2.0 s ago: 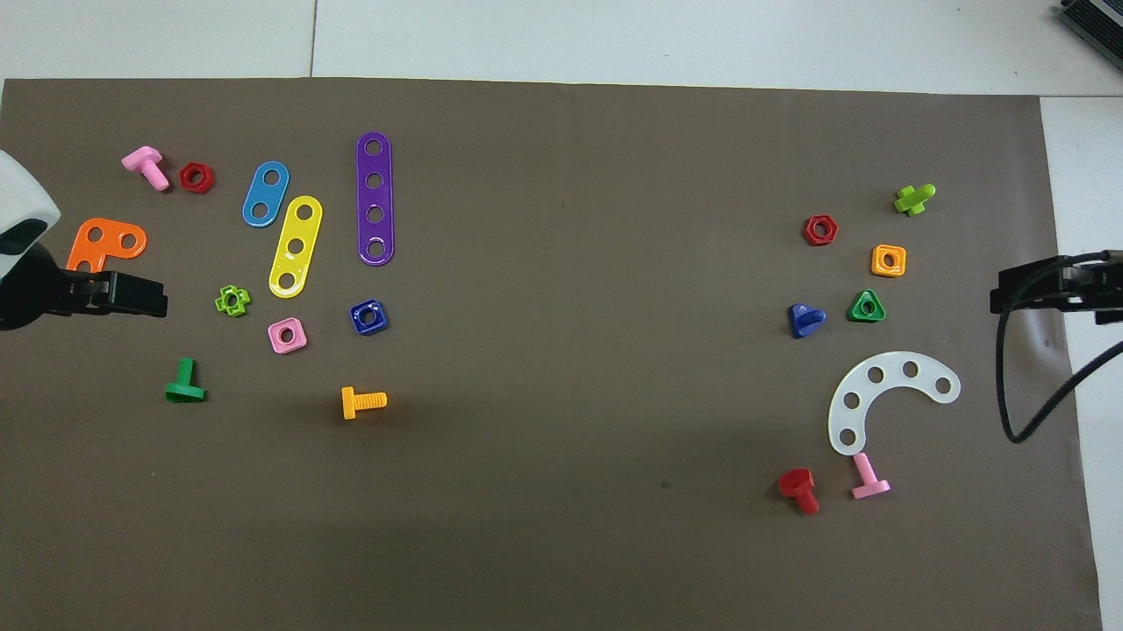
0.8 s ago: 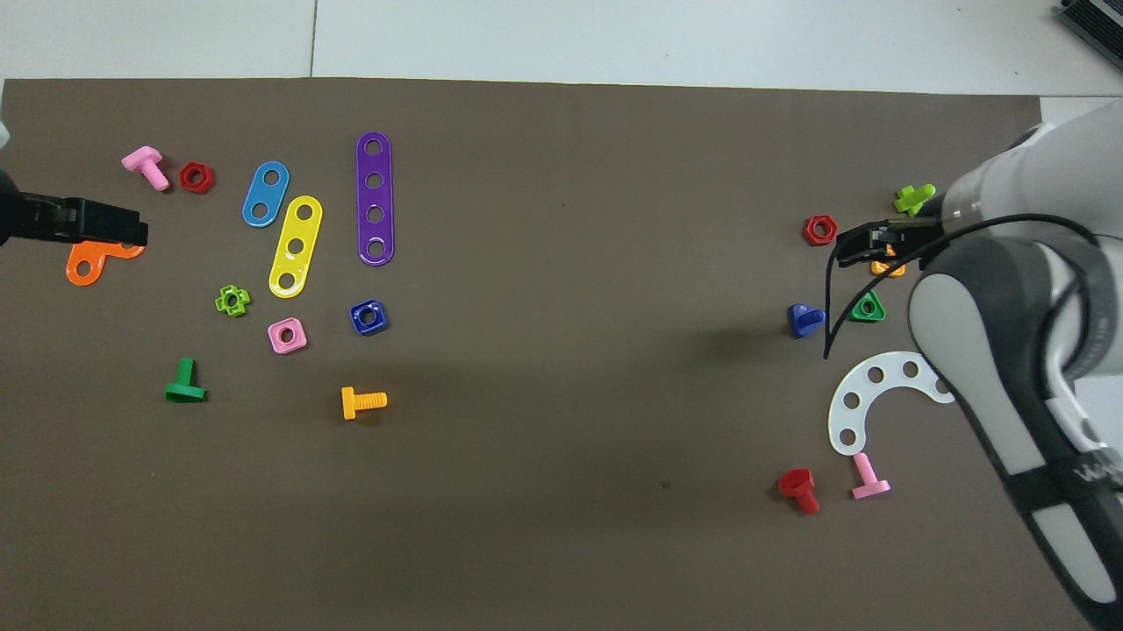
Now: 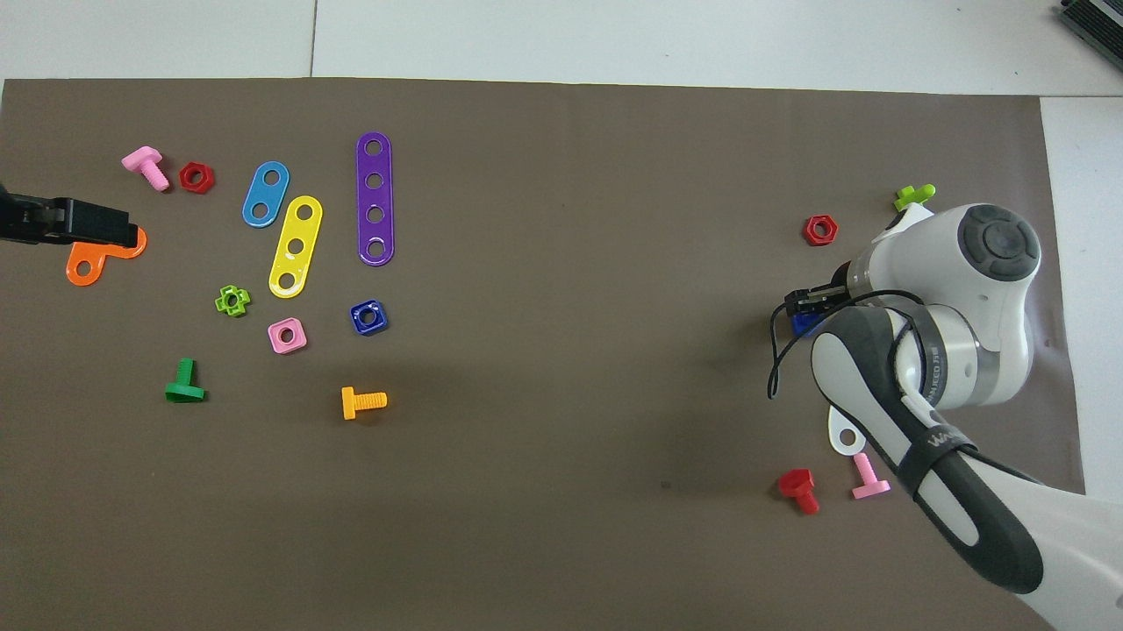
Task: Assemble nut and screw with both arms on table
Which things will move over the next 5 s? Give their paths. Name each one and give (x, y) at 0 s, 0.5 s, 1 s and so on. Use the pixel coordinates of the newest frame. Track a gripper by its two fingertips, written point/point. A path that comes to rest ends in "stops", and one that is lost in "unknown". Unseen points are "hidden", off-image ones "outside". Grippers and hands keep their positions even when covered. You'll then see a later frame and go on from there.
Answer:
blue triangular-head screw: (805, 319) (805, 319) (806, 319) (807, 314) (791, 263) (669, 263) hidden hidden hidden (537, 317) (537, 317)
robot's left gripper: (124, 232)/(29, 230) (124, 241)/(31, 239) (143, 279)/(53, 278) (150, 300)/(62, 293) (130, 292)/(38, 293) (135, 306)/(44, 308) (142, 308)/(53, 310) (171, 296)/(84, 300) (216, 289)/(132, 294) (303, 272)/(231, 284) (364, 288)/(305, 307)
robot's right gripper: (835, 300)/(794, 306) (829, 304)/(797, 309) (821, 307)/(801, 310) (818, 304)/(806, 306) (816, 244)/(802, 244) (652, 259)/(637, 258) (579, 274)/(566, 272) (546, 307)/(533, 305) (571, 301)/(521, 291) (713, 229)/(642, 209) (955, 232)/(869, 214)

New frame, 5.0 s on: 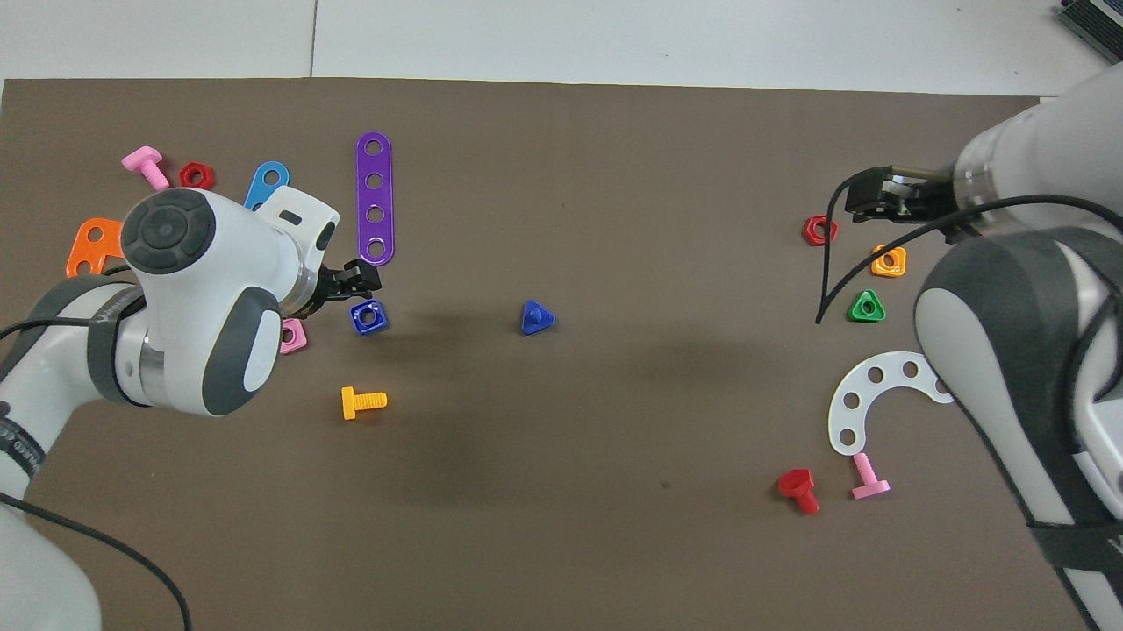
blue square nut: (368, 317) (368, 317) (368, 317) (368, 317) (368, 317) (375, 287) (461, 277) (516, 286) hidden hidden hidden
robot's left gripper: (363, 288)/(303, 307) (387, 297)/(336, 319) (387, 304)/(344, 323) (383, 307)/(350, 321) (381, 307)/(353, 319) (391, 277)/(361, 289) (473, 271)/(441, 278) (528, 284)/(496, 287) (540, 289)/(508, 292) (551, 305)/(519, 308) (552, 309)/(520, 311)
robot's right gripper: (949, 231)/(863, 212) (1094, 287)/(999, 271) (1087, 300)/(989, 287) (1066, 308)/(971, 296) (1066, 308)/(971, 296) (1086, 310)/(991, 295) stops

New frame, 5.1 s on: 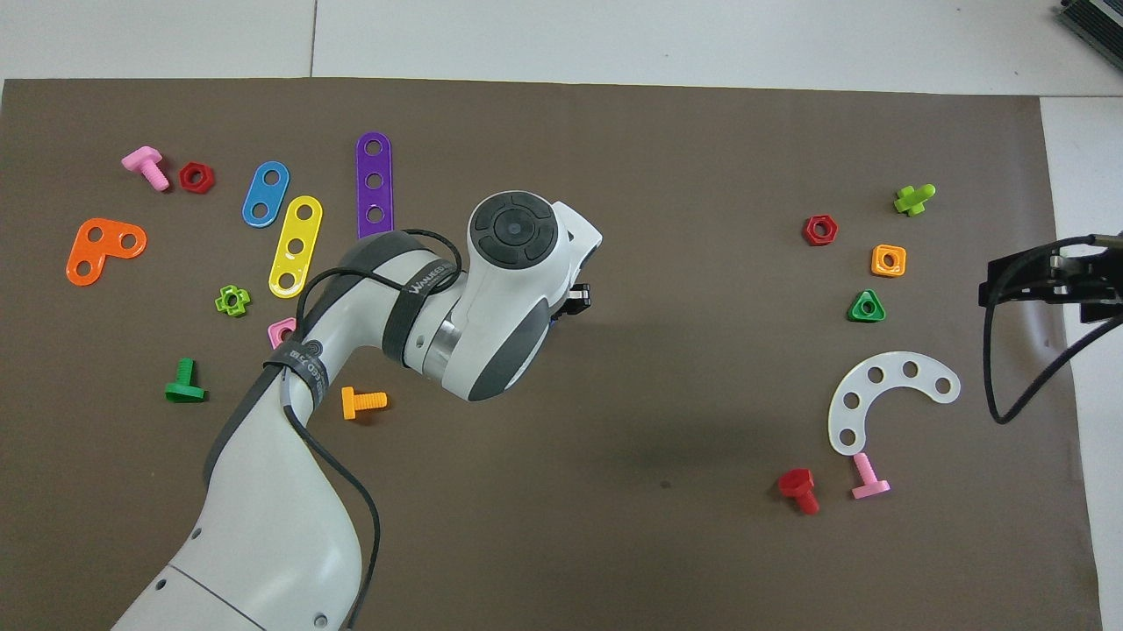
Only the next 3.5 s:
robot's left gripper: (552, 309)/(521, 312) (553, 314)/(522, 316) (554, 316)/(523, 318) (566, 312)/(515, 316) (520, 267)/(467, 275) (328, 230)/(262, 240) (191, 279)/(103, 286) (164, 290)/(67, 296)

